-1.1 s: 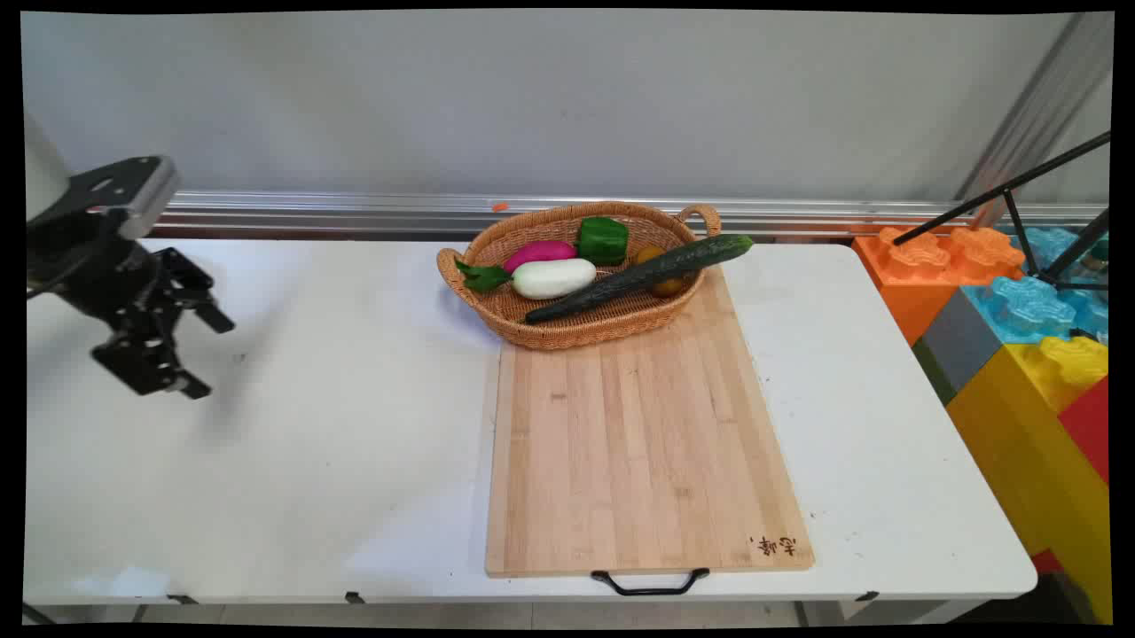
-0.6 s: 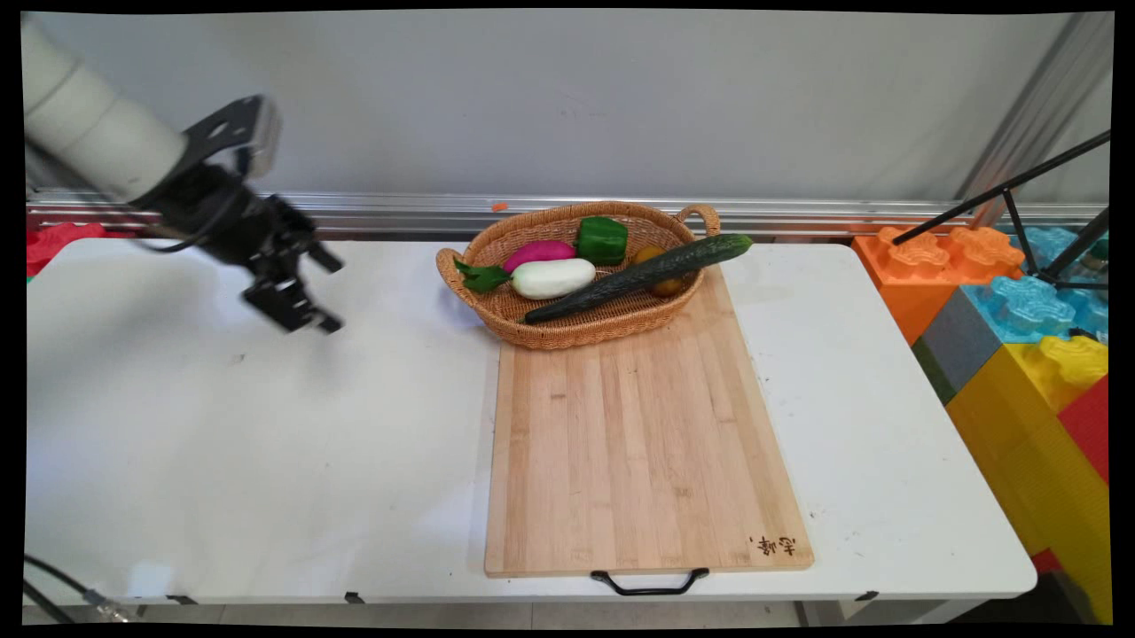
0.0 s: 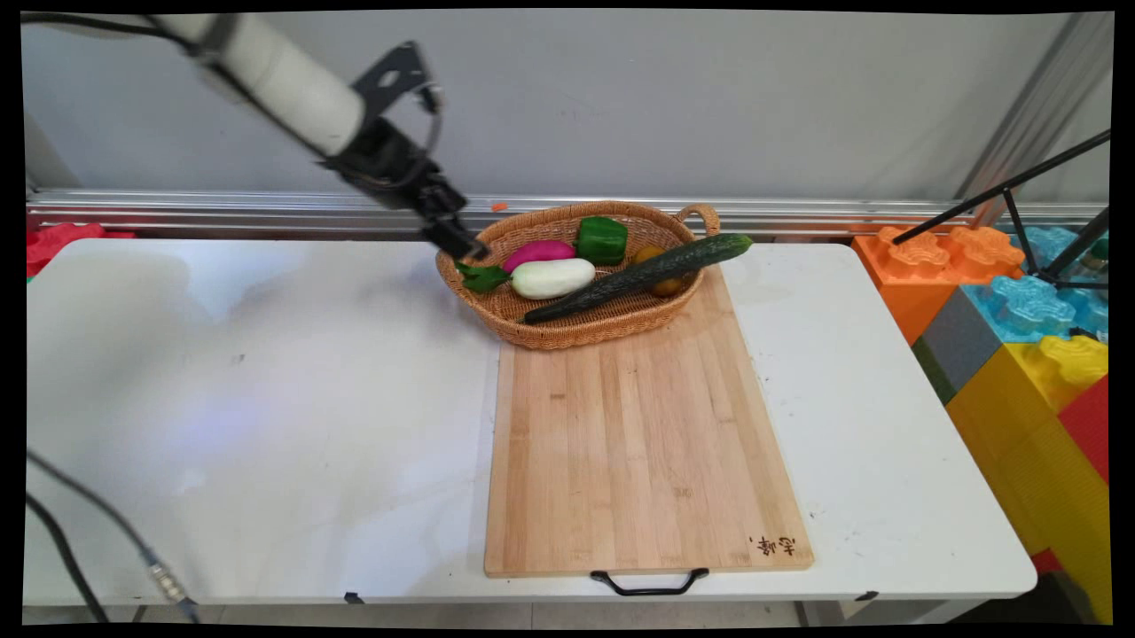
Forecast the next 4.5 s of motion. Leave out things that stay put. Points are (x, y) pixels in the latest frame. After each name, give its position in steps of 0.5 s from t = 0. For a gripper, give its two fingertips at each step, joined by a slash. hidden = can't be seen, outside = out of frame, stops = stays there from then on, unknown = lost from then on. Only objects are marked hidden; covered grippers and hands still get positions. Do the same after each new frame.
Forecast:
green cucumber: (645, 275) (645, 275) (645, 275) (654, 266) (662, 257) (672, 249) (691, 269) (697, 295) (655, 342) (626, 374)
robot gripper: (472, 260)/(486, 250) (543, 277)/(546, 261) (614, 294)/(607, 273) (624, 287)/(617, 266) (634, 280)/(628, 260) (645, 274)/(639, 255) (660, 296)/(653, 274) (665, 323)/(657, 298) (632, 369)/(628, 342) (610, 401)/(608, 372)

